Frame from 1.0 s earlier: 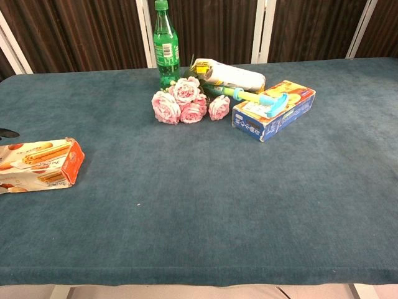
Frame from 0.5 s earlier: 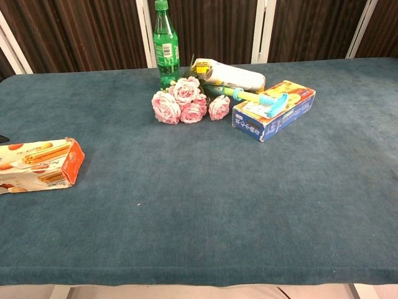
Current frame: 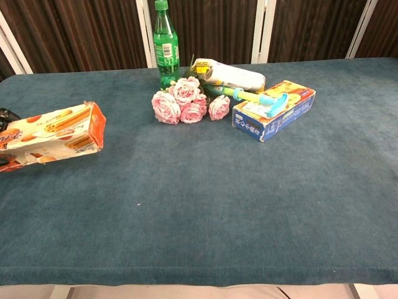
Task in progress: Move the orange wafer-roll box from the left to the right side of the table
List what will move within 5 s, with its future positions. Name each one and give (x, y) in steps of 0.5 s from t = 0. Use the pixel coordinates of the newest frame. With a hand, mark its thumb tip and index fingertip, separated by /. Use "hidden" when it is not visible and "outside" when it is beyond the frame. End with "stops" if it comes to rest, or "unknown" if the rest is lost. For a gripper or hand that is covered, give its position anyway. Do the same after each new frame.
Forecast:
orange wafer-roll box: (41, 138) (113, 109) (134, 108) (138, 99) (140, 94) (140, 92) (139, 84) (179, 70) (271, 94) (332, 142) (326, 157)
left robot hand: (9, 162)/(22, 120) (81, 131)/(95, 87) (104, 126)/(118, 85) (108, 118)/(120, 76) (109, 114)/(121, 72) (108, 112)/(120, 69) (104, 101)/(119, 56) (62, 65)/(63, 21) (12, 47)/(0, 6) outside outside
right robot hand: outside (370, 93)/(336, 13) (258, 66)/(235, 11) (203, 93)/(177, 37) (188, 109)/(169, 58) (176, 105)/(165, 60) (177, 98)/(166, 53) (221, 89)/(208, 36) (311, 114)/(293, 59) (372, 162)/(346, 108) (375, 179)/(340, 117)

